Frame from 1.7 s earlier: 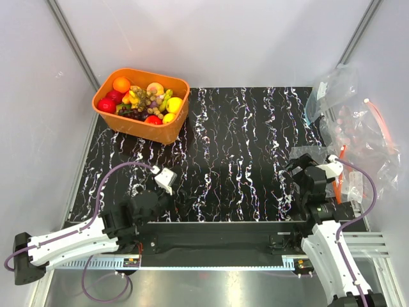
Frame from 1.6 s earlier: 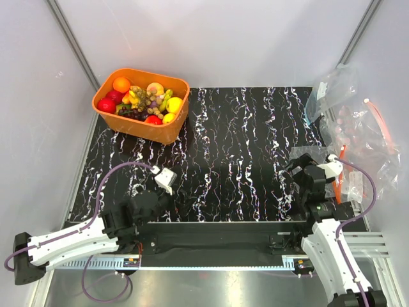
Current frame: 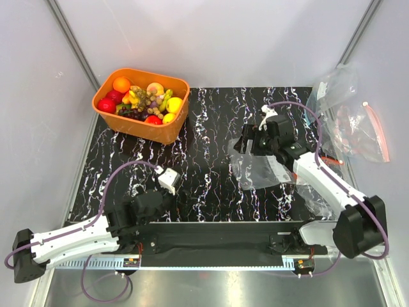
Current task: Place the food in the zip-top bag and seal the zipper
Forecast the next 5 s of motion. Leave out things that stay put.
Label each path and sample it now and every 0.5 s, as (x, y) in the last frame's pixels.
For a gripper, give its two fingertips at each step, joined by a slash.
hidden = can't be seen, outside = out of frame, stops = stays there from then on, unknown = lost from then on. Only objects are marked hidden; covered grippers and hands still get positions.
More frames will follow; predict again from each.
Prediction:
clear zip-top bag with orange zipper: (263, 165) (258, 163) (253, 162) (248, 160) (244, 159) (239, 159) (236, 158) (228, 156) (206, 155) stops
robot's left gripper: (179, 188)/(197, 198) (178, 188)/(197, 199) (196, 179)/(215, 189) (210, 177)/(229, 187) (201, 175)/(220, 182) (202, 174)/(220, 182) (204, 177)/(211, 180) (195, 172)/(210, 177) (178, 166)/(199, 171) (200, 162)/(221, 170) (221, 166)/(235, 175)
robot's right gripper: (236, 147)/(254, 148) (259, 143)/(271, 148) (274, 149)/(290, 158) (271, 156)/(282, 163) (261, 155)/(263, 156) (266, 152)/(275, 158) (261, 157)/(265, 160) (253, 154)/(256, 155) (233, 159)/(236, 160) (245, 150)/(251, 151) (281, 149)/(287, 153)

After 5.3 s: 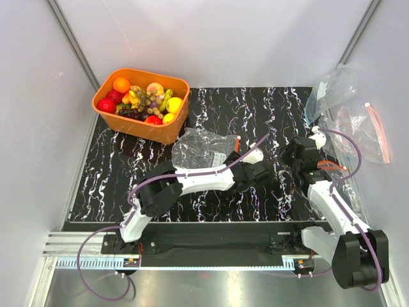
clear zip-top bag with orange zipper: (205, 155) (203, 151) (200, 147) (199, 147) (198, 147) (201, 145) (217, 139) (233, 153) (236, 155) (246, 163) (258, 173)
robot's left gripper: (222, 166)/(234, 174) (221, 170)/(221, 170) (206, 160)/(206, 160) (206, 163)/(206, 163) (204, 161)/(204, 161) (201, 159)/(201, 159) (209, 151)/(212, 151) (218, 147)/(234, 152) (229, 146)/(245, 152) (241, 148)/(241, 148) (247, 166)/(247, 166)
robot's right gripper: (282, 149)/(288, 153) (283, 150)/(288, 154) (259, 151)/(264, 154) (227, 156)/(235, 161) (217, 157)/(225, 162) (221, 163)/(221, 163) (239, 138)/(239, 138) (249, 150)/(249, 150) (250, 149)/(250, 149) (257, 148)/(257, 148) (258, 158)/(258, 158)

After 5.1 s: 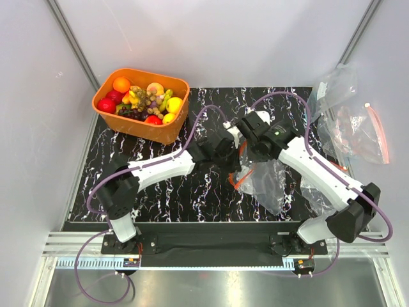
clear zip-top bag with orange zipper: (259, 175) (255, 173) (252, 171) (252, 170) (252, 170) (252, 168) (252, 167) (252, 164) (252, 164) (251, 166) (251, 168)
bunch of tan longans: (148, 102) (148, 102) (148, 102) (148, 102) (149, 101) (150, 99) (159, 97) (194, 104) (224, 135) (226, 134) (231, 139)
robot's left gripper: (241, 169)/(241, 169) (220, 169)/(222, 170) (197, 147)/(217, 149) (148, 127)/(169, 120) (124, 110)/(143, 99) (143, 108)/(145, 107) (146, 98)/(146, 98) (178, 108)/(178, 108) (210, 146)/(210, 146) (216, 146)/(216, 146) (222, 154)/(222, 154)
robot's right gripper: (256, 159)/(256, 159) (250, 156)/(250, 156) (246, 152)/(246, 152) (243, 151)/(243, 151) (243, 152)/(243, 152) (245, 151)/(245, 151) (245, 151)/(245, 151) (244, 148)/(244, 148) (244, 149)/(244, 149) (242, 149)/(242, 149) (244, 147)/(244, 147)

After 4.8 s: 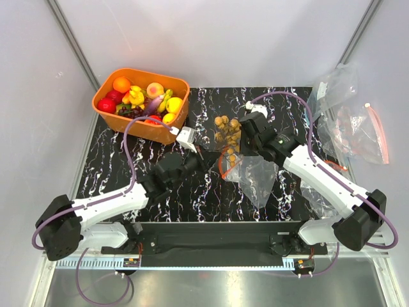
clear zip-top bag with orange zipper: (249, 169) (254, 168) (258, 167) (262, 166) (262, 164) (261, 163) (261, 163) (261, 164) (259, 162) (257, 161) (249, 158)
bunch of tan longans: (229, 137) (234, 143) (239, 150) (243, 156) (248, 158) (253, 159) (256, 162) (257, 163) (255, 162) (252, 160) (248, 160)
robot's left gripper: (220, 152)/(220, 152) (223, 158)/(224, 159) (228, 166)/(229, 166) (234, 168)/(234, 168) (242, 172)/(243, 172) (242, 159)/(243, 159) (237, 159)/(250, 164) (227, 149)/(244, 157) (217, 167)/(233, 173) (225, 169)/(233, 171) (233, 159)/(233, 159)
robot's right gripper: (242, 148)/(242, 148) (248, 147)/(248, 147) (250, 147)/(250, 147) (254, 150)/(254, 150) (256, 151)/(256, 151) (253, 151)/(253, 151) (251, 149)/(251, 149) (257, 151)/(257, 151) stops

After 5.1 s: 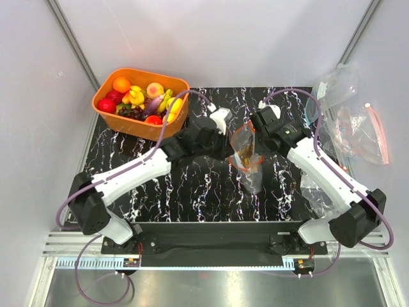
bunch of tan longans: (247, 160) (254, 162) (261, 164) (262, 164) (262, 164) (261, 163) stops
large yellow lemon: (174, 106) (174, 106) (174, 106) (174, 106) (174, 106) (174, 106) (174, 107) (174, 107) (174, 107) (173, 104) (171, 93)
robot's left gripper: (233, 151)/(233, 151) (235, 151)/(235, 151) (213, 158)/(231, 163) (162, 121)/(183, 118) (157, 102)/(177, 96) (164, 107)/(181, 102) (163, 113)/(173, 110) (158, 111)/(177, 104) (167, 115)/(181, 102) (171, 108)/(180, 98) (163, 96)/(173, 87)
robot's right gripper: (261, 151)/(261, 151) (278, 137)/(278, 137) (258, 146)/(258, 146) (247, 142)/(247, 142) stops

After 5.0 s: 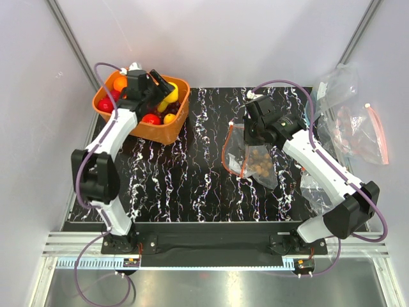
large yellow lemon: (169, 92) (192, 112) (222, 139) (232, 150) (241, 160) (246, 166) (246, 167) stops
robot's left gripper: (163, 98)/(174, 88) (185, 115)/(196, 110) (213, 139)/(226, 137) (225, 150)/(240, 149) (220, 148)/(241, 149) (165, 118)/(188, 113) (134, 99)/(156, 97) (123, 102)/(143, 97) (129, 104)/(143, 99) (126, 99)/(143, 92) (126, 99)/(137, 94)

